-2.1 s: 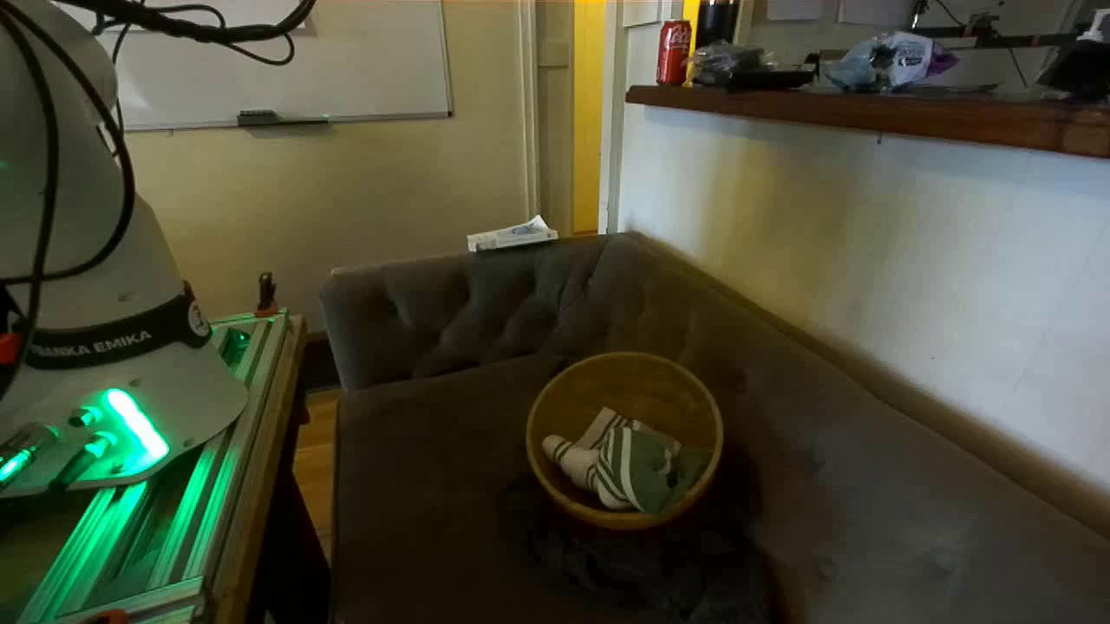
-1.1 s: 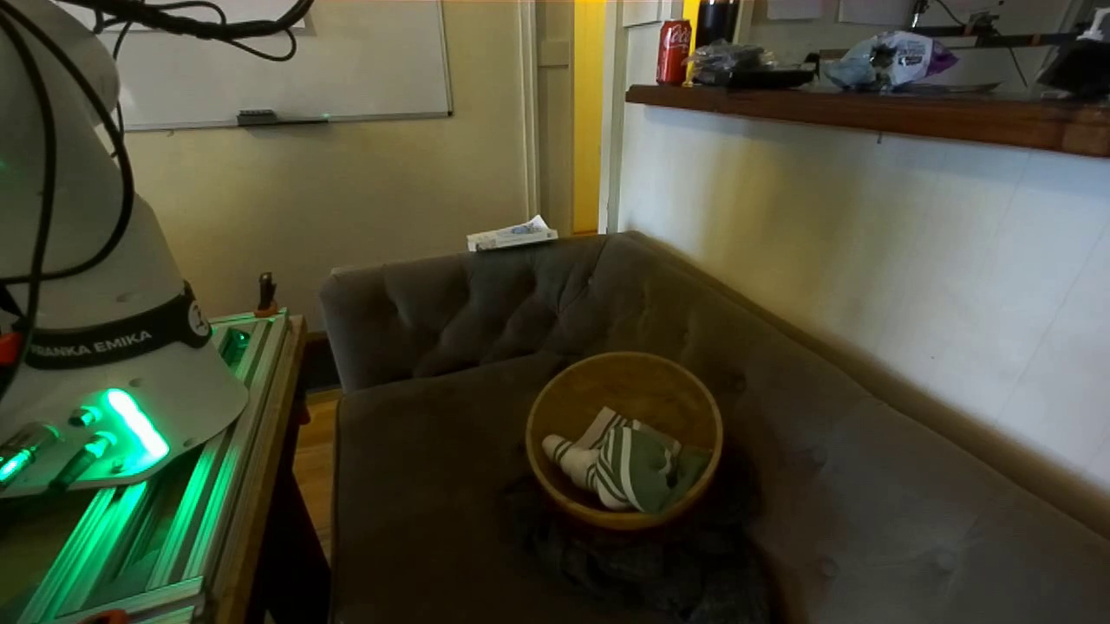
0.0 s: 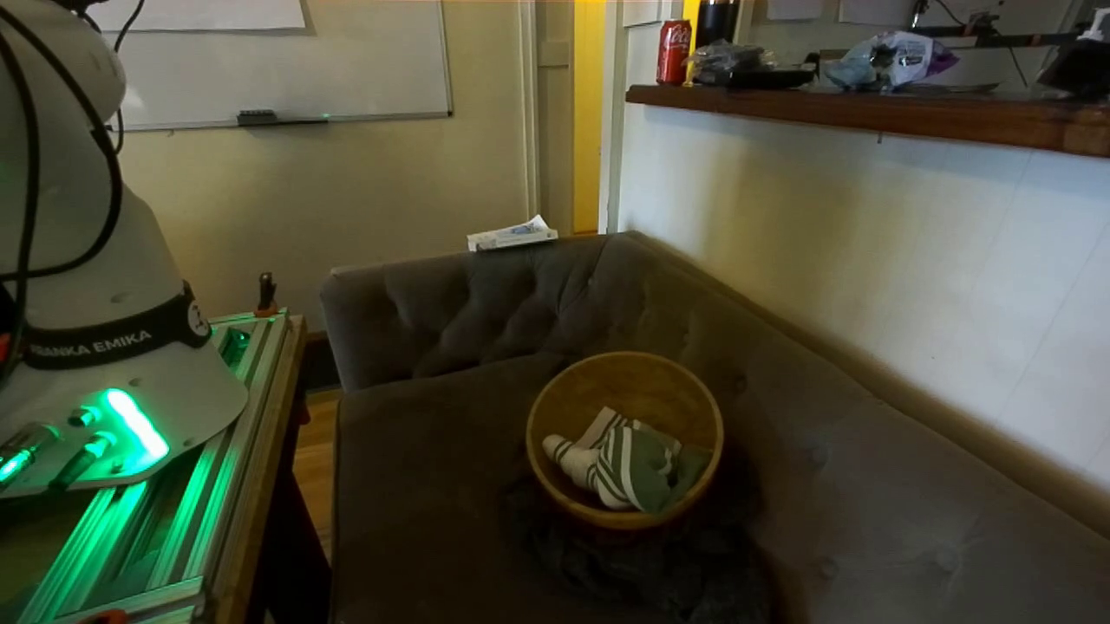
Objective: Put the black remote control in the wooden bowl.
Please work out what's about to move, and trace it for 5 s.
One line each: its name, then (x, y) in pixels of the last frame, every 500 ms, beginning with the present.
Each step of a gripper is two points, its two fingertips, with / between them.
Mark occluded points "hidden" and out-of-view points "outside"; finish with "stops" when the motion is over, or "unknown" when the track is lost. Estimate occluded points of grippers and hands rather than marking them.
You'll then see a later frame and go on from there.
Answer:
gripper: outside outside outside outside outside outside outside outside outside outside outside/(680, 11)

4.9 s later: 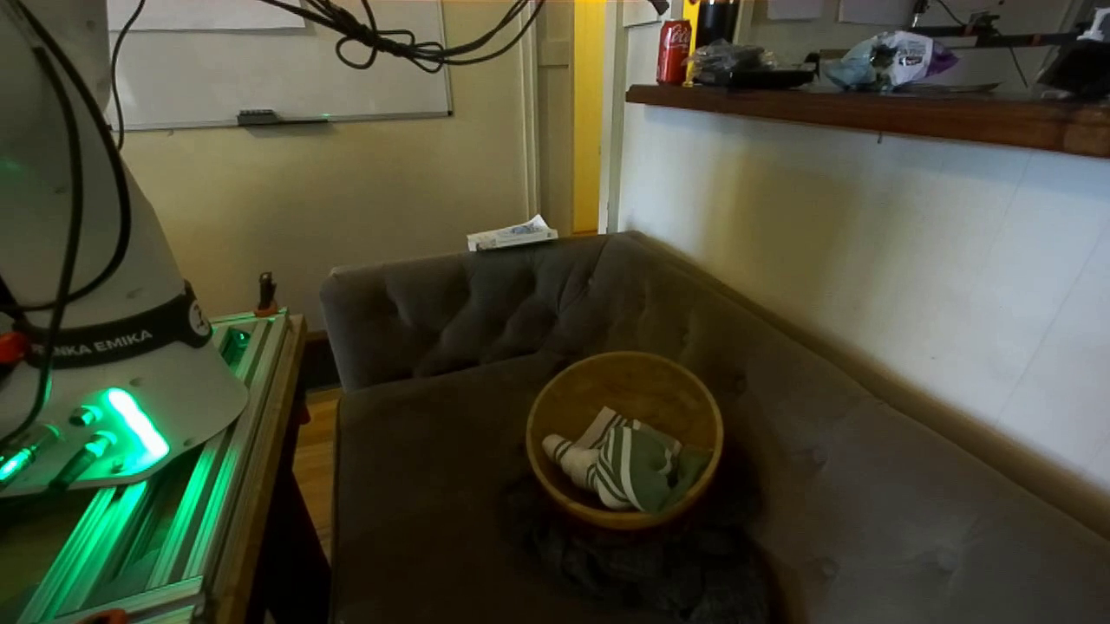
black remote control: (767, 78) (767, 78) (767, 78) (767, 78) (767, 78) (767, 78) (767, 78) (778, 59) (787, 43) hidden hidden
gripper: outside/(668, 8) (714, 7)/(683, 20) (725, 61)/(692, 72) (751, 52)/(722, 60) (740, 69)/(713, 71) (745, 78)/(719, 78) (740, 85)/(719, 81) (741, 84)/(728, 80) (774, 35)/(758, 33) outside outside

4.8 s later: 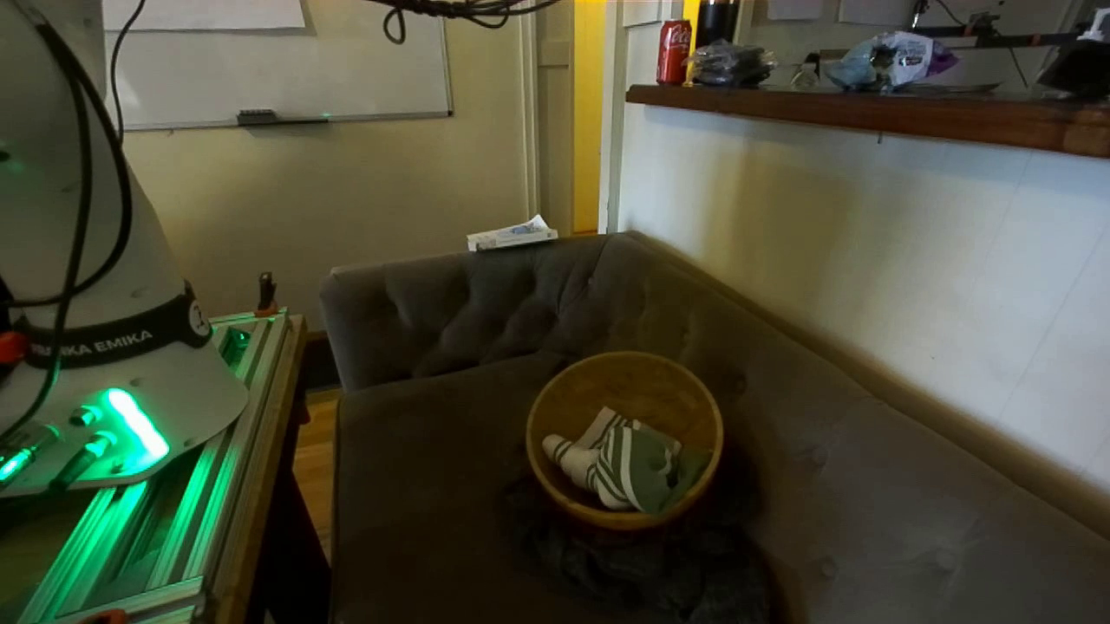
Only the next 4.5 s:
black remote control: hidden hidden (663, 57) (607, 200) (564, 312) (550, 359) (559, 374) (590, 368) (613, 379) (621, 387)
gripper: outside outside (610, 30)/(609, 57) (560, 188)/(570, 192) (516, 284)/(532, 282) (507, 331)/(525, 329) (517, 344)/(535, 340) (557, 343)/(569, 330) (574, 365)/(578, 347) (589, 381)/(588, 361)

